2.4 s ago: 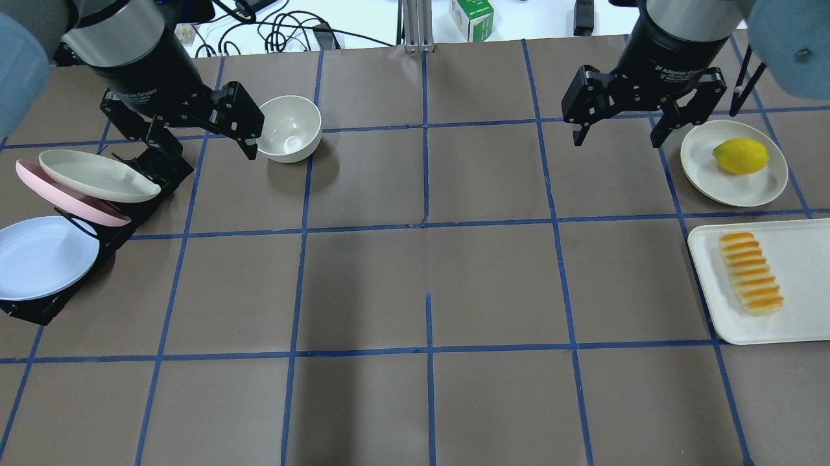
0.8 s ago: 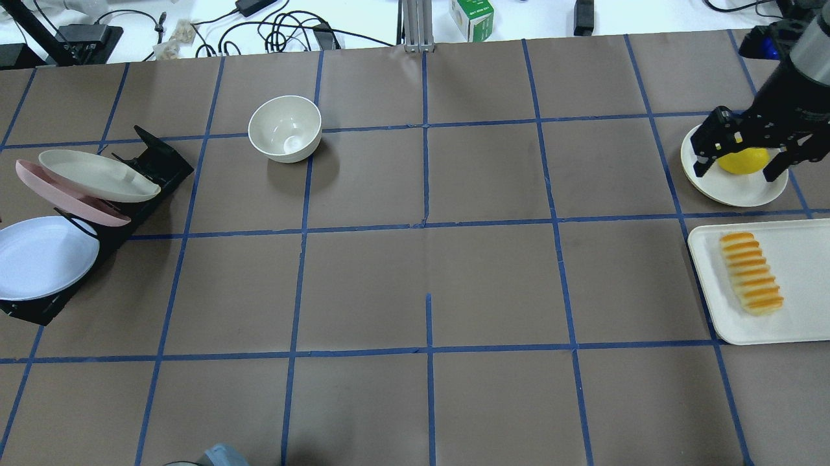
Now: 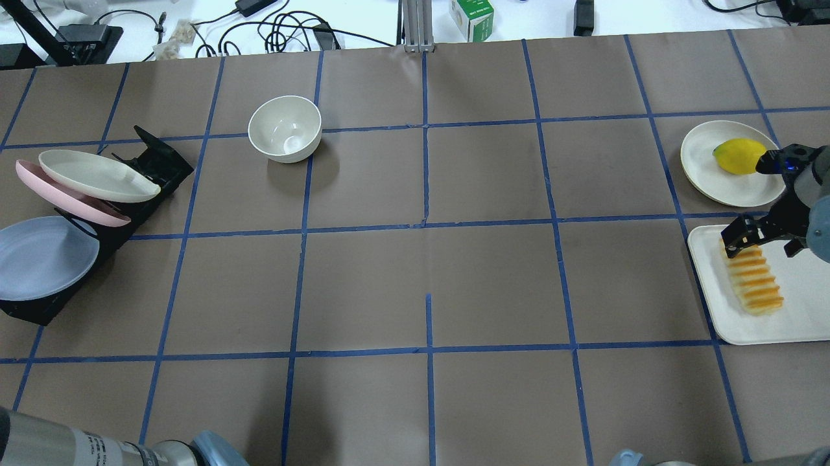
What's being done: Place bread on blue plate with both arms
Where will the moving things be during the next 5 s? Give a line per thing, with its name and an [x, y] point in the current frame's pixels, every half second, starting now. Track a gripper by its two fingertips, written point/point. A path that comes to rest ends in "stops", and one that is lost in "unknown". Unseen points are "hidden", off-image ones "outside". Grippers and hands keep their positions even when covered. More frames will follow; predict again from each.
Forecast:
blue plate: [39, 258] [39, 258] [39, 258] [39, 260] [37, 263] [18, 274] [11, 289] [127, 273] [260, 251] [386, 232] [416, 235]
ridged golden bread: [751, 272] [751, 272] [750, 272] [754, 269] [763, 249] [740, 187] [702, 182] [667, 184] [631, 188] [594, 193] [544, 205]
robot's left gripper: outside outside outside outside outside outside outside [17, 284]/[17, 284] [217, 245]/[217, 245] [331, 244]/[331, 244] [366, 247]/[366, 247]
robot's right gripper: [730, 252]/[785, 252] [723, 264]/[775, 264] [723, 272]/[774, 272] [735, 274]/[756, 274] [753, 254]/[762, 254] [731, 193]/[740, 193] [694, 181]/[701, 181] [667, 186]/[674, 186] [623, 189]/[630, 189] [590, 196]/[597, 196] [539, 209]/[546, 210]

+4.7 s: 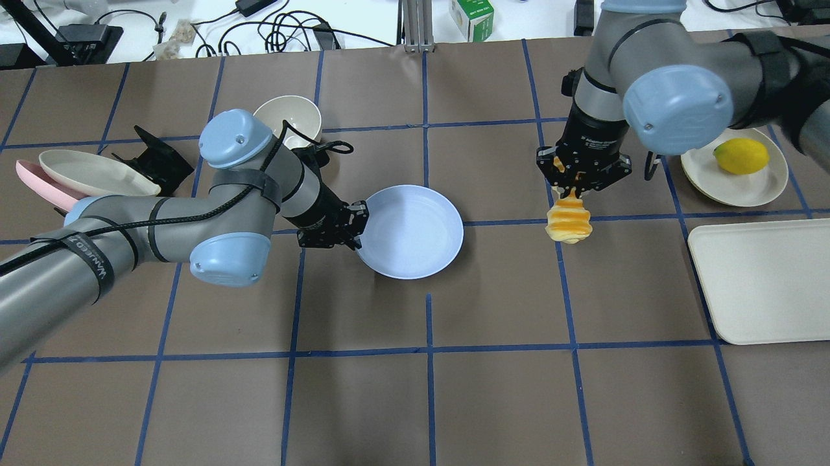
ridged golden bread: [567, 199] [526, 208] [495, 208] [444, 218] [429, 233] [422, 246] stops
robot's left gripper: [355, 245]/[355, 245] [370, 246]/[370, 246] [319, 229]/[350, 215] [219, 194]/[278, 181] [179, 165]/[247, 159] [175, 168]/[245, 164] [175, 173]/[245, 169] [179, 152]/[249, 150] [170, 118]/[241, 117] [179, 106]/[248, 103] [174, 115]/[245, 111]
robot's right gripper: [565, 202]/[571, 203] [518, 211]/[524, 212] [478, 207]/[484, 208] [440, 214]/[446, 215] [421, 237]/[427, 237] [417, 245]/[423, 245] [395, 241]/[431, 242] [396, 224]/[444, 227] [485, 187]/[540, 189] [582, 170]/[649, 175] [586, 165]/[657, 173]

